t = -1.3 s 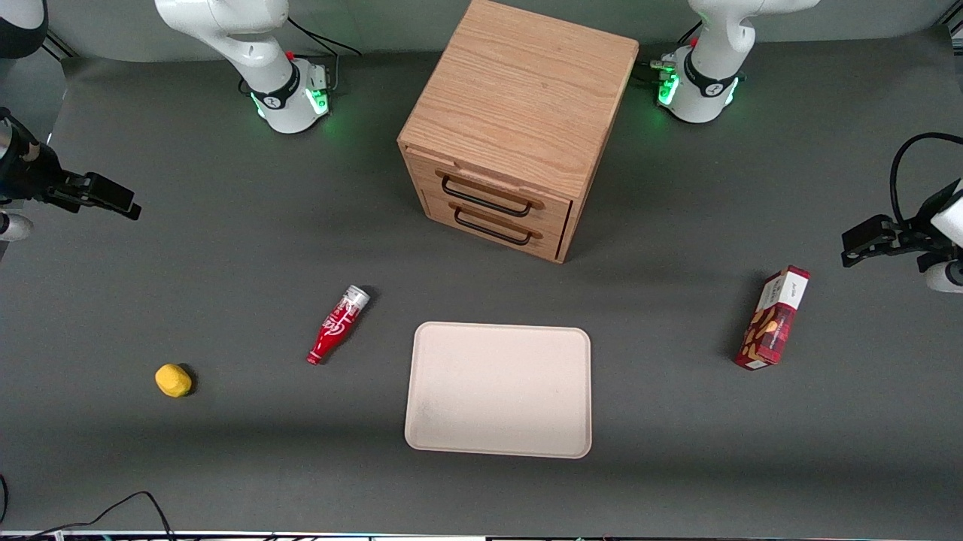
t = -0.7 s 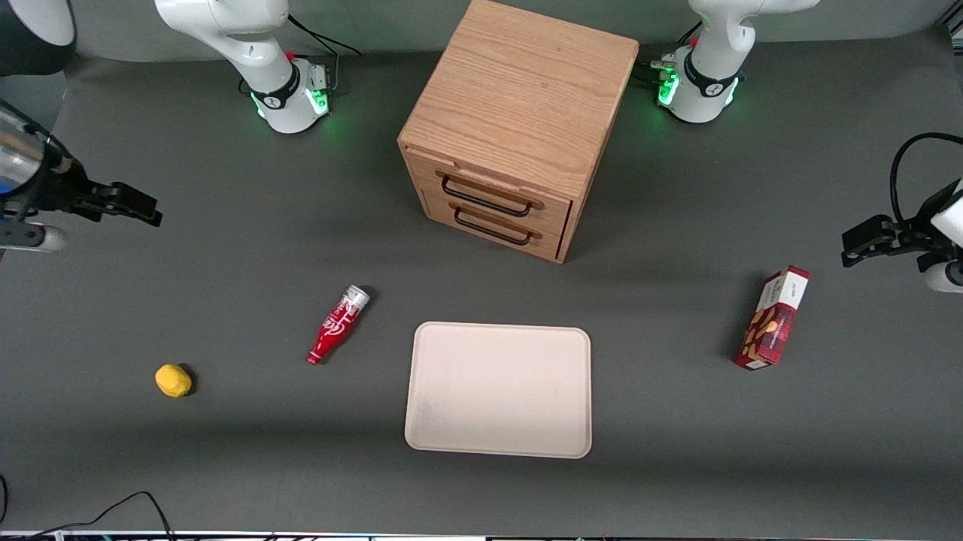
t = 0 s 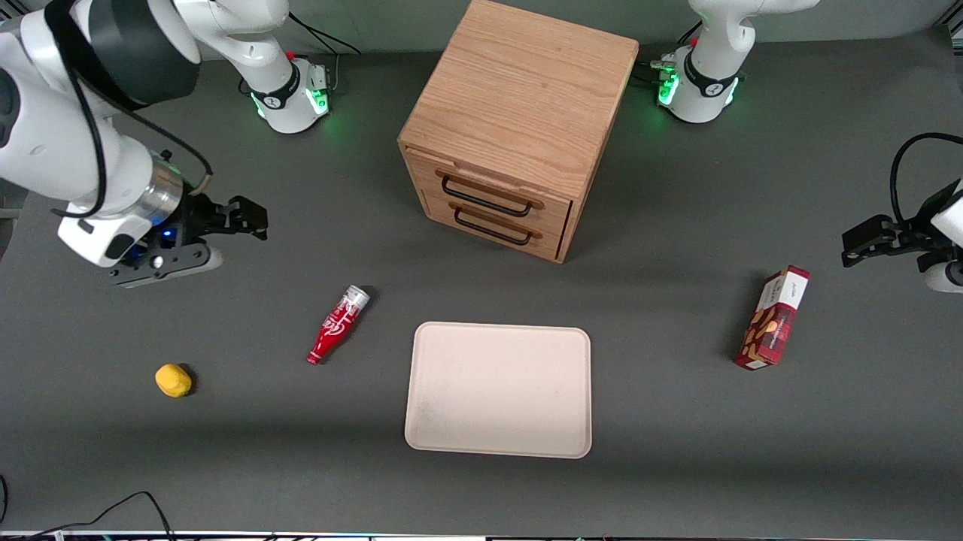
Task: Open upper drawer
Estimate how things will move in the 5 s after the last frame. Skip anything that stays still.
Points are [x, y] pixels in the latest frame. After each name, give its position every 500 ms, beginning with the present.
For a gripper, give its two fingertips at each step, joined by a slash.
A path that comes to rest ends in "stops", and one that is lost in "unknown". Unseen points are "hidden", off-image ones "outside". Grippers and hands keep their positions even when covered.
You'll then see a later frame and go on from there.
upper wooden drawer with black handle: [509, 143] [509, 143] [509, 143] [509, 143] [509, 143] [509, 143] [509, 143] [508, 143] [506, 149] [500, 163] [490, 188]
gripper: [209, 247]/[264, 234] [247, 235]/[301, 215] [281, 229]/[333, 205] [326, 217]/[373, 185] [422, 223]/[457, 181] [455, 231]/[484, 190] [455, 229]/[484, 189] [457, 236]/[485, 197] [454, 246]/[481, 208] [437, 264]/[467, 227] [417, 291]/[449, 255]

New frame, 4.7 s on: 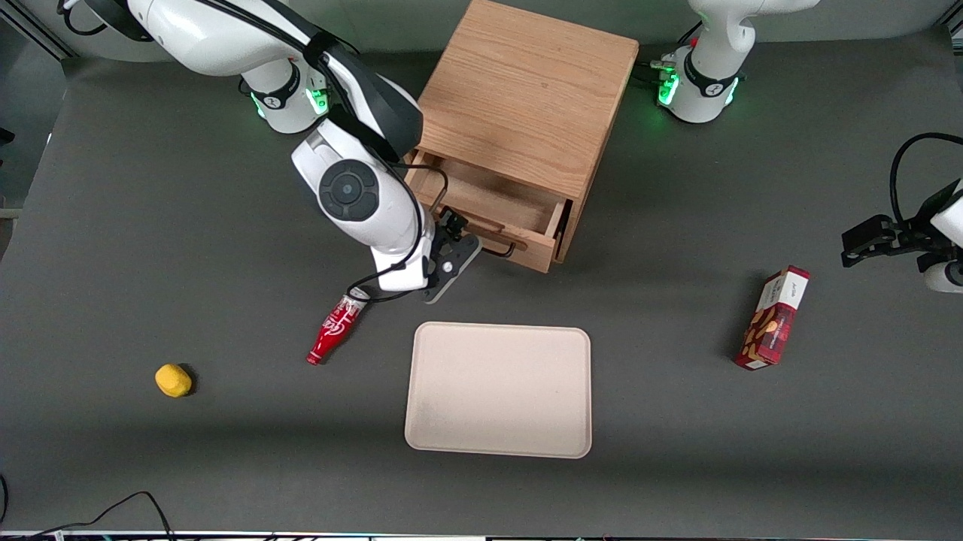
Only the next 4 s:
upper wooden drawer with black handle: [495, 176] [485, 200] [477, 218] [471, 229] [468, 238] [468, 239] stops
gripper: [428, 274]/[459, 238] [409, 305]/[442, 269] [398, 323]/[434, 289] [389, 335]/[426, 301] [382, 342]/[420, 309] [385, 342]/[423, 310] [389, 345]/[429, 312] [384, 343]/[424, 310] [246, 320]/[294, 292]

